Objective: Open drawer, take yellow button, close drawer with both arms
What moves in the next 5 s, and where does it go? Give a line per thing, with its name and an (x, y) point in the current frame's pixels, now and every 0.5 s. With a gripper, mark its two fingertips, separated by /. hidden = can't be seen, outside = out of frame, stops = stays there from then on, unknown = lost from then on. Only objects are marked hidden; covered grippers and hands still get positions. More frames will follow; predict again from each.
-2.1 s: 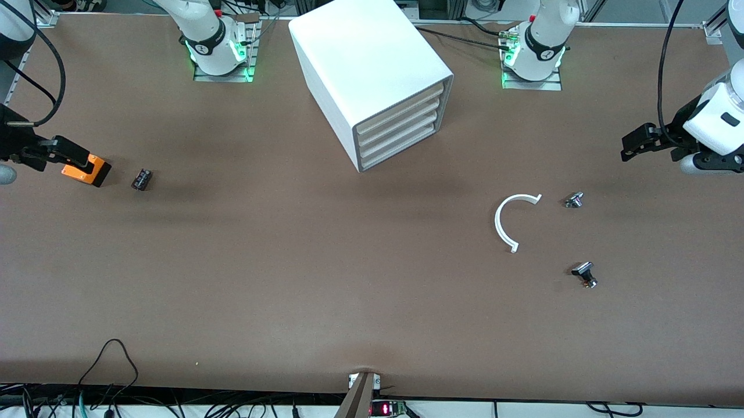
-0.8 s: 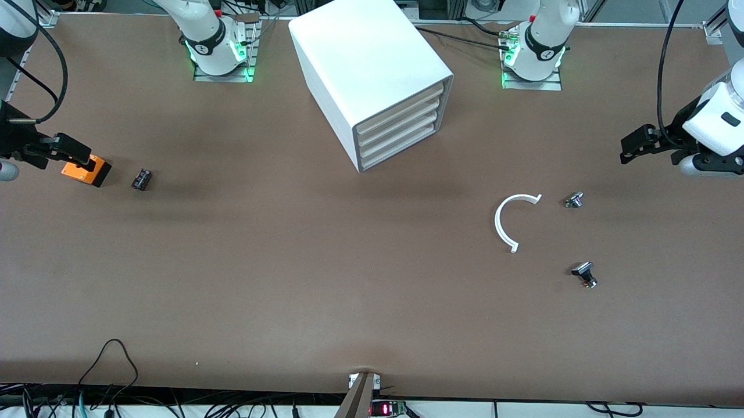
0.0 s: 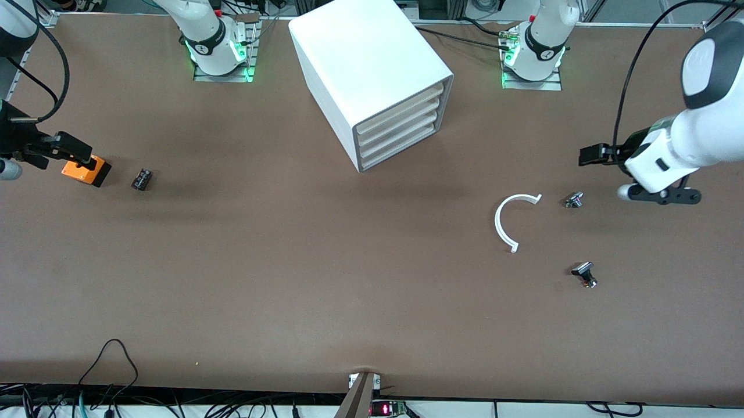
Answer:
white cabinet drawer: (381, 73) (381, 73) (381, 73) (381, 73) (382, 75) (394, 93) (407, 115) (421, 136) stops
robot's left gripper: (583, 160)/(623, 163) (522, 141)/(549, 146) (445, 119)/(466, 124) (411, 106)/(428, 113) (407, 98)/(417, 103) (421, 114)/(426, 117) (451, 150)/(454, 152) (462, 166)/(476, 174) (523, 196)/(549, 211) (606, 190)/(642, 204) (649, 169)/(697, 178)
robot's right gripper: (48, 165)/(92, 167) (52, 167)/(95, 169) (80, 179)/(120, 179) (78, 180)/(119, 176) (73, 181)/(114, 172) (78, 175)/(118, 164) (129, 181)/(165, 163) (232, 188)/(262, 157) (327, 172)/(345, 136) (378, 172)/(387, 134) (408, 164)/(410, 129)

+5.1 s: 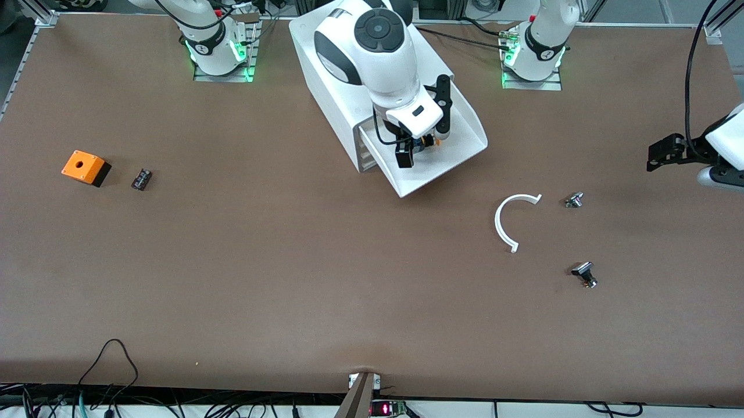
yellow push button: (423, 142) (423, 142) (425, 143) (428, 144) (424, 150) (413, 161) (374, 183) (303, 219) (244, 229) (198, 218) (180, 225)
robot's left gripper: (651, 167)/(700, 175) (646, 143)/(695, 147) (636, 136)/(683, 140) (627, 130)/(674, 135) (627, 132)/(674, 137) (627, 133)/(673, 138) (621, 140)/(666, 145) (605, 149)/(647, 151) (535, 171)/(573, 163) (485, 182)/(516, 168) (465, 185)/(493, 170)
robot's right gripper: (409, 164)/(411, 129) (412, 165)/(411, 133) (415, 166)/(412, 140) (417, 160)/(415, 147) (420, 157)/(417, 146) (414, 163)/(413, 152) (362, 190)/(366, 178) (290, 223)/(299, 213) (230, 226)/(243, 221) (187, 219)/(199, 217) (173, 216)/(184, 213)

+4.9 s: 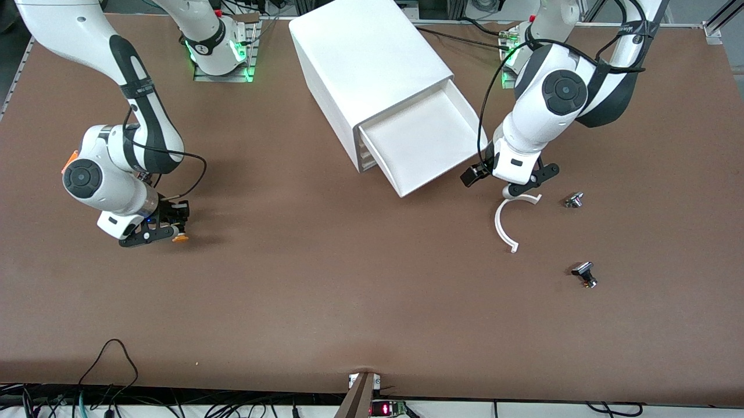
white cabinet drawer: (421, 136) (419, 134) (399, 106) (386, 82) (381, 73) stops
yellow push button: (178, 229) (184, 217) stops
robot's left gripper: (467, 183)/(496, 168) (450, 178)/(478, 164) (423, 154)/(451, 142) (400, 126)/(430, 117) (398, 122)/(427, 114) (401, 128)/(432, 122) (461, 177)/(493, 172) (562, 182)/(599, 186) (633, 154)/(682, 162) (628, 147)/(678, 155) (626, 148)/(675, 155)
robot's right gripper: (172, 220)/(183, 218) (176, 210)/(187, 207) (165, 210)/(188, 203) (139, 218)/(171, 206) (138, 210)/(173, 202) (103, 181)/(144, 181) (27, 147)/(75, 154) (33, 134)/(81, 139) (33, 139)/(80, 144) (39, 131)/(85, 135) (38, 127)/(84, 132)

